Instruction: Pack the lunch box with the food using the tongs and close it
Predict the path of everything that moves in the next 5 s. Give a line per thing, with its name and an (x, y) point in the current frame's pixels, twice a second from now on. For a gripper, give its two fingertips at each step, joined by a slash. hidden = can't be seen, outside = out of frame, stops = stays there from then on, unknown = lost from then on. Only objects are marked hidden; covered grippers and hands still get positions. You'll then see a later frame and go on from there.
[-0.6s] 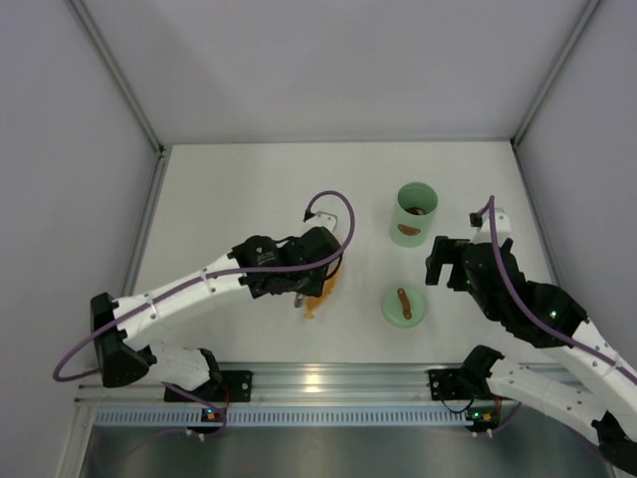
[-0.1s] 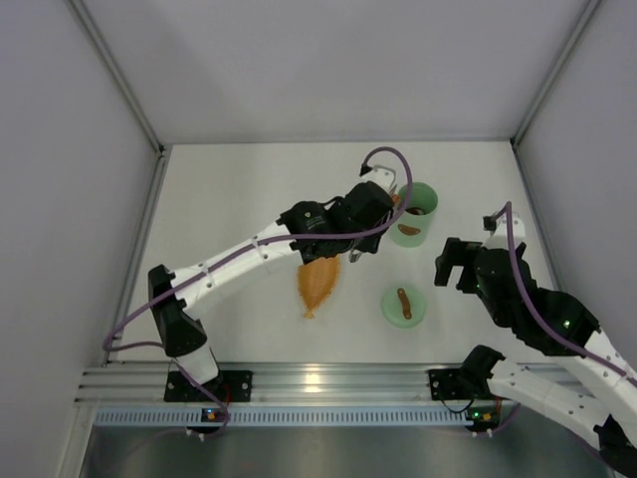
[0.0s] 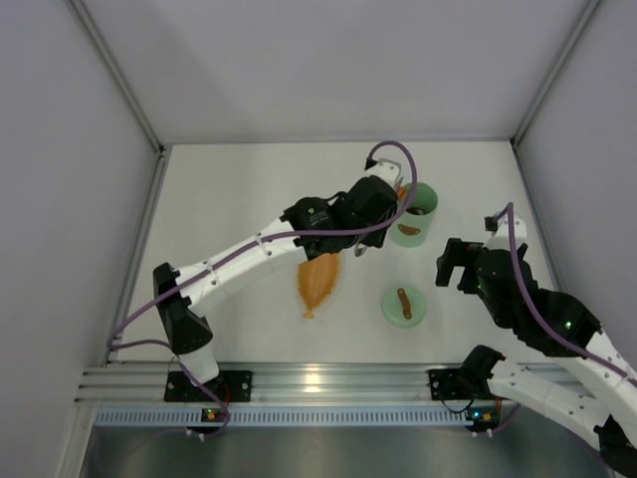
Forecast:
metal tongs: (380, 222) (346, 215) (313, 207) (280, 203) (252, 231) (253, 250) (256, 256) stops
green lid with brown strap: (404, 305) (404, 305) (404, 305) (404, 305) (404, 305) (404, 305) (404, 305) (404, 305) (404, 305) (401, 298) (399, 258)
robot's left gripper: (369, 225)/(382, 230) (386, 209)/(399, 214) (368, 207)/(382, 211) (257, 222)/(272, 218) (237, 253)/(252, 245) (244, 262)/(266, 250) (244, 247)/(268, 233) (240, 232)/(264, 217) stops
robot's right gripper: (439, 259)/(482, 261) (446, 259)/(489, 262) (440, 260)/(483, 262) (429, 265)/(471, 265) (410, 272)/(451, 269) (397, 276)/(436, 274) (397, 280)/(428, 280) (399, 299)/(420, 298) (401, 305)/(416, 305) (402, 304)/(408, 304) (398, 255)/(404, 254)

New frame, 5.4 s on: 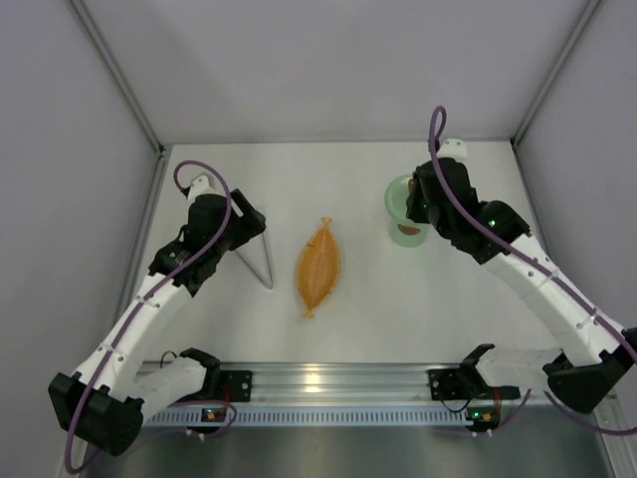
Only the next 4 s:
robot's left gripper: (237, 232)/(262, 217) (239, 230)/(263, 216) (240, 231)/(264, 217) (240, 231)/(264, 217) (240, 231)/(264, 217) (240, 231)/(264, 217) (239, 231)/(264, 218) (239, 230)/(264, 216) (246, 217)/(275, 205)
robot's right gripper: (411, 200)/(418, 201) (412, 184)/(418, 185) (414, 186)/(420, 187) (415, 190)/(421, 191) (418, 194)/(424, 194) (416, 193)/(423, 194) (411, 193)/(430, 195) (416, 177)/(441, 181) (425, 181)/(465, 185)

